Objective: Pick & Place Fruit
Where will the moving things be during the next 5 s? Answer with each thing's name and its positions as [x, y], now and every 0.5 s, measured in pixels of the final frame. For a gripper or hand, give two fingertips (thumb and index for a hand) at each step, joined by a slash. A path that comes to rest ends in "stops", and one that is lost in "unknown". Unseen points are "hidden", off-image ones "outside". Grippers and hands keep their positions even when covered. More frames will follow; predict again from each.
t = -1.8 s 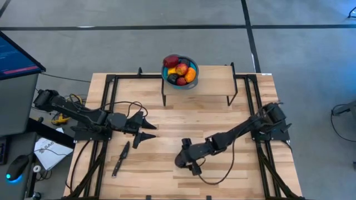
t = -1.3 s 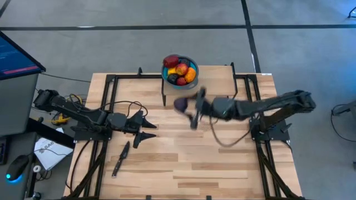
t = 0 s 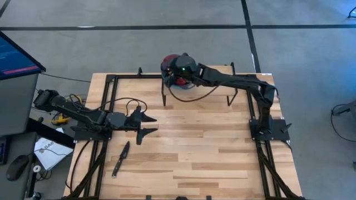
robot's left gripper: [157, 121]/[158, 129] [157, 121]/[158, 129] [157, 121]/[158, 129] [157, 121]/[158, 129] [157, 121]/[158, 128] [153, 101]/[155, 109] [151, 84]/[156, 91] [153, 80]/[158, 86] [153, 81]/[158, 87] [155, 84]/[159, 90] [155, 88]/[159, 95]
robot's right gripper: [162, 70]/[169, 62] [164, 72]/[171, 63] [164, 73]/[172, 63] [164, 72]/[172, 63] [164, 73]/[172, 63] [164, 73]/[172, 64] [164, 74]/[171, 64] [163, 76]/[170, 66] [163, 76]/[171, 64] [171, 75]/[180, 62] [198, 94]/[202, 83]

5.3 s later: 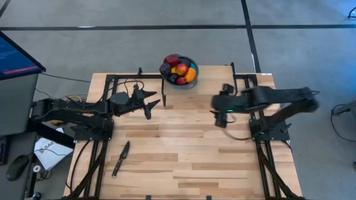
robot's left gripper: [157, 92]/[161, 99] [157, 93]/[161, 99] [157, 92]/[161, 98] [157, 92]/[161, 98] [157, 92]/[161, 98] [157, 92]/[161, 98] [157, 93]/[159, 99] [140, 105]/[140, 105] [137, 113]/[137, 113] [142, 116]/[142, 117] [140, 120]/[140, 120]
robot's right gripper: [209, 111]/[212, 100] [223, 118]/[223, 111] [231, 113]/[231, 110] [226, 117]/[226, 117] [226, 128]/[226, 128] [224, 122]/[224, 122] stops

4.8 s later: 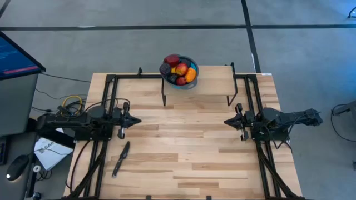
robot's left gripper: [142, 120]/[142, 120] [140, 114]/[140, 114] [140, 115]/[140, 115] [140, 115]/[140, 115] [142, 116]/[142, 116] [143, 117]/[143, 117] [143, 117]/[143, 117] [143, 116]/[143, 116] [143, 116]/[143, 116] [142, 116]/[142, 116] [140, 113]/[140, 113]

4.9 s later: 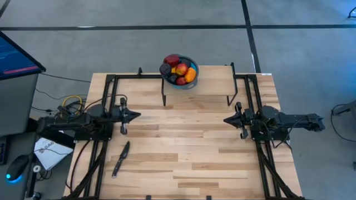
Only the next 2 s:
human hand: outside outside outside [14, 175]/[5, 161] [20, 170]/[15, 158]

